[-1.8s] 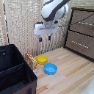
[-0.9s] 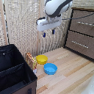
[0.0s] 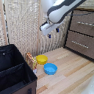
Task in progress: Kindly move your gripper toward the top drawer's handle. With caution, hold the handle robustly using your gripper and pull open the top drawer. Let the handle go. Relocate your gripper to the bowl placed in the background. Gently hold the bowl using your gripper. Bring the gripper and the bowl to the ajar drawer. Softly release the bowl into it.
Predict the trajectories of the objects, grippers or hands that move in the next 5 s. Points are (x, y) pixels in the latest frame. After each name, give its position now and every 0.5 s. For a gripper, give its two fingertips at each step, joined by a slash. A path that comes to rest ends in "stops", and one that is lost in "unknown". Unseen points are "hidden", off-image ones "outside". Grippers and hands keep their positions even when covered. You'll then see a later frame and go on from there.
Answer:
gripper: (57, 32)/(50, 37) (59, 30)/(52, 36) (60, 28)/(54, 35) (61, 27)/(56, 34) (63, 24)/(59, 32) (70, 22)/(67, 30) (79, 21)/(75, 29) (87, 19)/(83, 28) (88, 22)/(84, 30) (86, 23)/(84, 27) (84, 23)/(84, 25)

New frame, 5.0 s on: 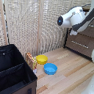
brown fabric drawer with silver handle: (83, 23) (81, 25) (80, 26) (79, 27) (78, 27) stops
gripper: (84, 23)/(84, 25) (79, 25)/(78, 26) (75, 26)/(74, 28) (73, 27)/(73, 28) (70, 30)/(69, 31) (68, 29)/(67, 35) (63, 28)/(61, 37) (63, 30)/(60, 39) (63, 35)/(58, 42) (61, 39)/(56, 46) (61, 42)/(55, 48)

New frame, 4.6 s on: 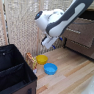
yellow bowl: (42, 59) (42, 59) (42, 59) (42, 59) (42, 59) (42, 59) (42, 59) (42, 59) (42, 59) (41, 58) (41, 49)
gripper: (61, 40)/(55, 47) (61, 42)/(54, 48) (59, 43)/(52, 48) (54, 46)/(47, 50) (50, 50)/(43, 53) (50, 54)/(42, 55) (51, 57)/(43, 58) (50, 59)/(45, 60) (48, 59)/(47, 59) (47, 57)/(46, 57) (47, 48)/(47, 48)

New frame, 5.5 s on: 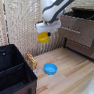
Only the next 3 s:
yellow bowl: (43, 37) (46, 26) (49, 13) (55, 3) hidden hidden (82, 3)
gripper: (49, 36)/(49, 36) (53, 25)/(52, 25) (55, 12)/(55, 12) (62, 0)/(61, 1) outside outside (90, 7)/(90, 7)

